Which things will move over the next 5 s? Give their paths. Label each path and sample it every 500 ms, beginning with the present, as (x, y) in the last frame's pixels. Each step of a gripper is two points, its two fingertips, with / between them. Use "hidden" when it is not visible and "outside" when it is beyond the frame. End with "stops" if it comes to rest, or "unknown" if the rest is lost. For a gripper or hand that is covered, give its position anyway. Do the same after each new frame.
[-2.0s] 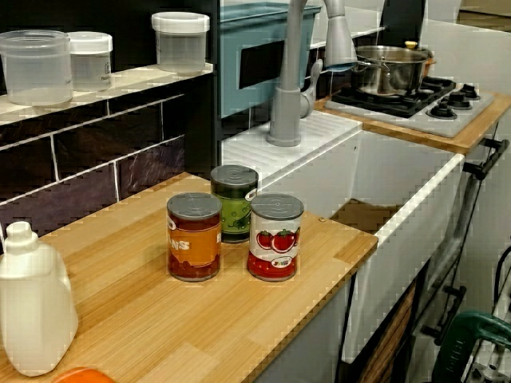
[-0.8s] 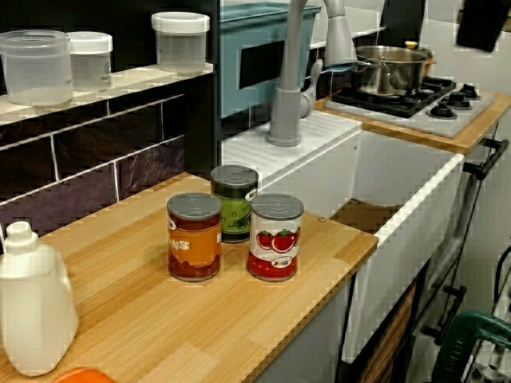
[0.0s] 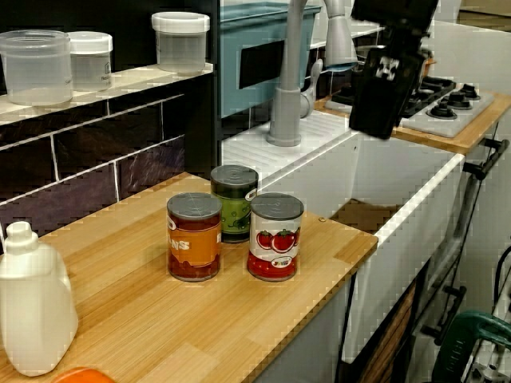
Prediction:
red and white tomato can: (275, 237) (275, 237) (275, 237) (275, 237) (275, 237) (275, 237) (275, 237) (274, 237) (268, 236) (253, 235) (239, 233)
black robot gripper: (368, 134)/(372, 133) (363, 162)/(367, 161) (359, 190)/(363, 188) (354, 219)/(358, 216) (357, 226)/(359, 223) (362, 229)/(361, 225) (366, 231)/(363, 227) (336, 228)/(333, 224) (303, 222)/(301, 218) (267, 210)/(265, 206) (232, 198)/(229, 195)

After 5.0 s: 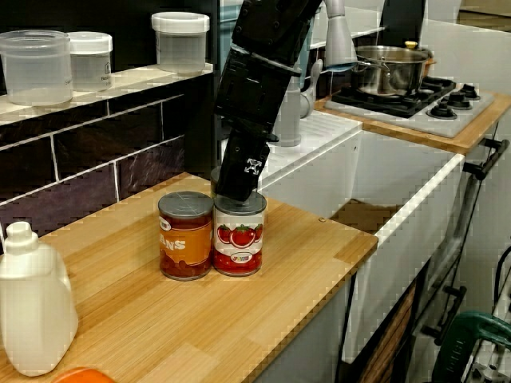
red and white tomato can: (239, 233) (239, 233) (239, 233) (239, 233) (239, 233) (239, 233) (239, 233) (239, 233) (239, 233) (253, 238) (267, 243)
orange beans can: (185, 235) (185, 235) (185, 235) (185, 235) (185, 235) (185, 235) (185, 235) (185, 235) (185, 235) (187, 241) (188, 246)
black robot gripper: (232, 198)/(229, 195) (222, 178)/(219, 175) (212, 158)/(210, 155) (206, 155)/(205, 153) (201, 162)/(203, 161) (196, 169)/(201, 170) (194, 177)/(200, 177) (195, 184)/(200, 184) (196, 191)/(200, 190) (212, 197)/(216, 195) (228, 203)/(231, 200)

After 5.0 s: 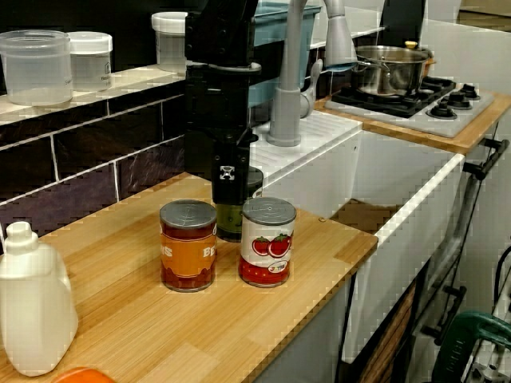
orange beans can: (188, 246) (188, 246) (188, 246) (188, 246) (188, 246) (188, 246) (188, 248) (183, 252) stops
black robot gripper: (228, 203)/(231, 200) (230, 195)/(233, 193) (232, 188)/(235, 185) (230, 184)/(235, 181) (217, 192)/(221, 190) (206, 198)/(210, 197) (202, 200)/(207, 199) (193, 215)/(198, 213) (214, 211)/(220, 208) (283, 176)/(288, 174) (352, 142)/(356, 140)

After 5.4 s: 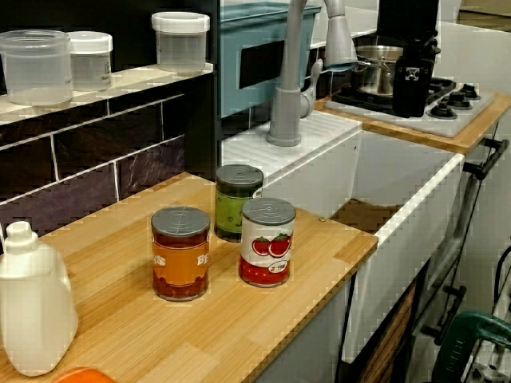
black robot gripper: (407, 115)/(410, 113) (402, 111)/(406, 109) (349, 109)/(353, 108) (314, 118)/(323, 117) (302, 126)/(311, 125) (292, 131)/(300, 131) (283, 140)/(290, 140) (275, 152)/(282, 152) (267, 164)/(274, 165) (260, 172)/(267, 173) (253, 177)/(261, 178)

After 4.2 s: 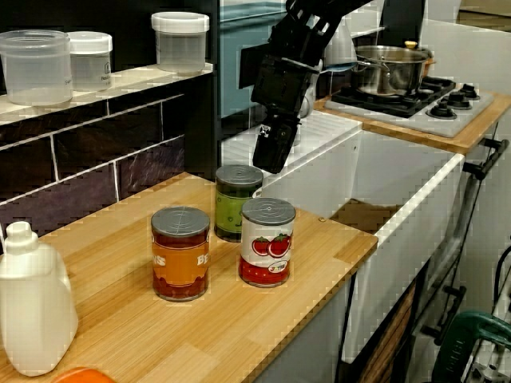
orange beans can: (180, 254) (180, 254) (180, 254) (180, 254) (167, 264) (154, 274) stops
green peas can: (239, 203) (239, 203) (234, 209) (222, 224) (210, 240) (201, 253) stops
black robot gripper: (263, 168)/(271, 170) (257, 174)/(265, 175) (246, 182)/(254, 183) (229, 195)/(237, 195) (217, 206)/(226, 207) (209, 214)/(219, 214) (214, 207)/(222, 206) (218, 189)/(225, 188) (222, 164)/(228, 164) (264, 179)/(268, 178) (305, 193)/(309, 192)

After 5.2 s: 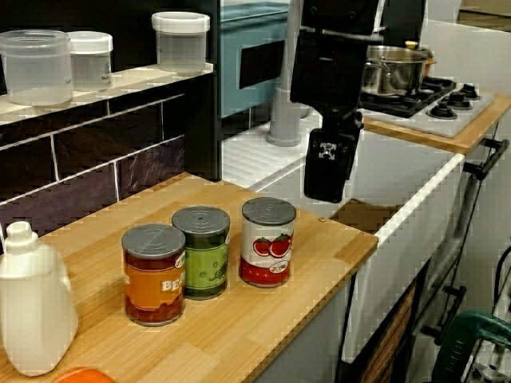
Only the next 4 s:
red and white tomato can: (267, 243) (267, 243) (267, 243) (267, 243) (267, 243) (261, 240) (255, 235) (248, 229) (244, 226)
black robot gripper: (322, 199)/(326, 197) (335, 234)/(339, 231) (341, 257)/(345, 255) (339, 263)/(342, 261) (336, 270)/(339, 266) (303, 240)/(307, 238) (294, 224)/(298, 222) (290, 210)/(295, 209) (288, 202)/(294, 201)

